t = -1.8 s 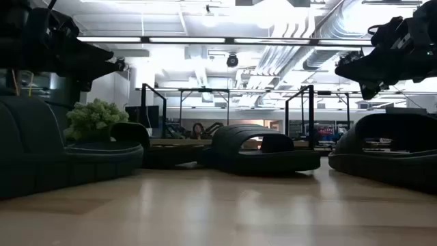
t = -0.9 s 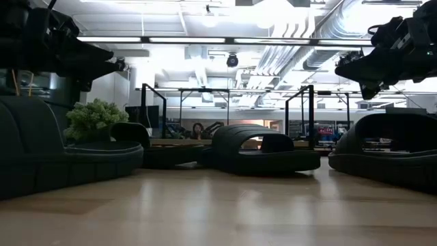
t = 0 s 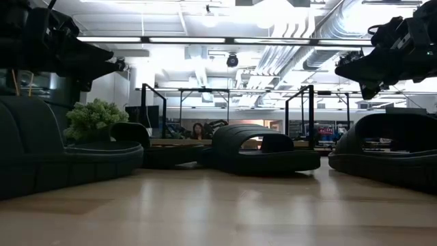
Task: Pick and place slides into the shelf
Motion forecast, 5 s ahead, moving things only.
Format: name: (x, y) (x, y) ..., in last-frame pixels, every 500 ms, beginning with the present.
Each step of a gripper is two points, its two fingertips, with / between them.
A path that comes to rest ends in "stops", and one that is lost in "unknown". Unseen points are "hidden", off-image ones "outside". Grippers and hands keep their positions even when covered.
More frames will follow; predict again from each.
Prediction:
robot's left gripper: (119, 67)/(115, 58) (119, 67)/(115, 58) (119, 67)/(115, 58) (119, 67)/(115, 58) (119, 67)/(115, 58) (119, 67)/(115, 58) (119, 67)/(115, 58) (119, 67)/(115, 58) (119, 67)/(116, 57) (120, 63)/(117, 53) (116, 33)/(112, 19)
robot's right gripper: (335, 72)/(335, 72) (335, 72)/(335, 72) (335, 72)/(335, 72) (335, 72)/(335, 72) (335, 72)/(335, 72) (335, 72)/(335, 72) (335, 72)/(335, 72) (335, 72)/(335, 72) (335, 68)/(334, 68) (333, 61)/(333, 61) (334, 59)/(334, 59)

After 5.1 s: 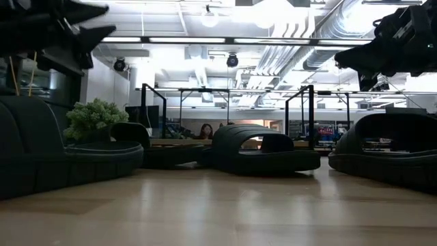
robot's left gripper: (113, 23)/(108, 8) (113, 22)/(107, 7) (113, 22)/(107, 6) (112, 19)/(105, 3) (110, 3)/outside outside (147, 2)/outside (147, 8)/outside (140, 36)/(142, 26) stops
robot's right gripper: (335, 55)/(335, 56) (340, 31)/(334, 43) (336, 35)/(330, 51) outside/(339, 17) outside outside outside (396, 30)/(382, 28) (413, 63)/(394, 50) (418, 101)/(397, 80) (400, 114)/(383, 88)

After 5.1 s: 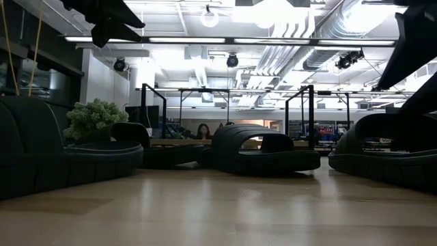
black slide sandal: (395, 154) (394, 153) (393, 154) (385, 156) (383, 141) (378, 103) (364, 72) (343, 56) (311, 40) (281, 49) (270, 68)
robot's right gripper: (396, 116)/(381, 89) (396, 145)/(386, 116) (386, 143)/(380, 116) (371, 132)/(370, 117) (371, 125)/(371, 125) (360, 96)/(360, 96) (346, 62)/(346, 62) (326, 52)/(326, 52) (300, 39)/(300, 39) (276, 48)/(276, 48) (269, 65)/(269, 65)

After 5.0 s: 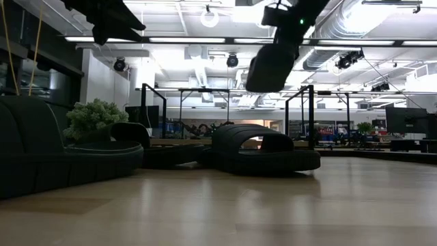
black slide sandal: (270, 68) (271, 90) (275, 111) (281, 121) (285, 124) (286, 125) (287, 126) (287, 128) (290, 128) (293, 129) (294, 129)
robot's right gripper: (269, 65)/(269, 65) (268, 83)/(268, 83) (270, 110)/(270, 110) (277, 114)/(277, 114) (279, 116)/(279, 116) (282, 116)/(282, 116) (283, 118)/(283, 118) (283, 119)/(282, 116) (284, 117)/(284, 114) (281, 114)/(281, 111) (276, 113)/(275, 110)

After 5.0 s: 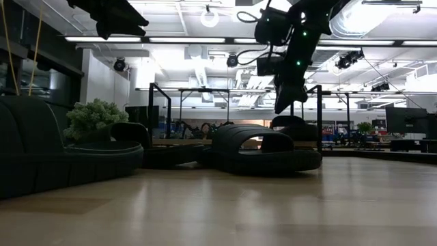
robot's left gripper: (143, 33)/(146, 26) (143, 33)/(146, 26) (145, 29)/(148, 20) (146, 20)/(144, 6) (125, 55)/(125, 45) (110, 78)/(113, 72) (114, 87)/(119, 80) (108, 107)/(114, 98) (96, 127)/(103, 119) (98, 135)/(105, 125) (102, 137)/(109, 127)
robot's right gripper: (276, 113)/(275, 110) (258, 102)/(258, 100) (244, 88)/(245, 86) (246, 80)/(247, 77) (245, 75)/(246, 72) (245, 69)/(246, 66) (245, 70)/(246, 67) (245, 70)/(245, 67) (242, 63)/(243, 60) (241, 55)/(242, 52) (237, 47)/(239, 46)

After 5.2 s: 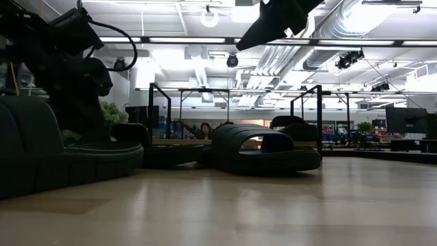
black slide sandal: (145, 148) (147, 149) (149, 149) (150, 149) (151, 148) (152, 142) (153, 139) (152, 131) (154, 111) (157, 83) (160, 77)
robot's left gripper: (105, 140)/(112, 131) (114, 139)/(121, 128) (117, 137)/(122, 127) (119, 134)/(121, 129) (121, 131)/(121, 130) (127, 118)/(127, 118) (128, 109)/(128, 109) (132, 98)/(132, 98) (133, 67)/(133, 67) (135, 49)/(135, 49) (137, 42)/(137, 42)
robot's right gripper: (237, 47)/(239, 46) (237, 48)/(239, 46) (237, 48)/(239, 46) (237, 48)/(239, 46) (237, 48)/(239, 46) (239, 50)/(240, 48) (233, 58)/(234, 56) (213, 62)/(214, 58) (214, 61)/(215, 57) (208, 43)/(209, 33) (192, 42)/(193, 22)

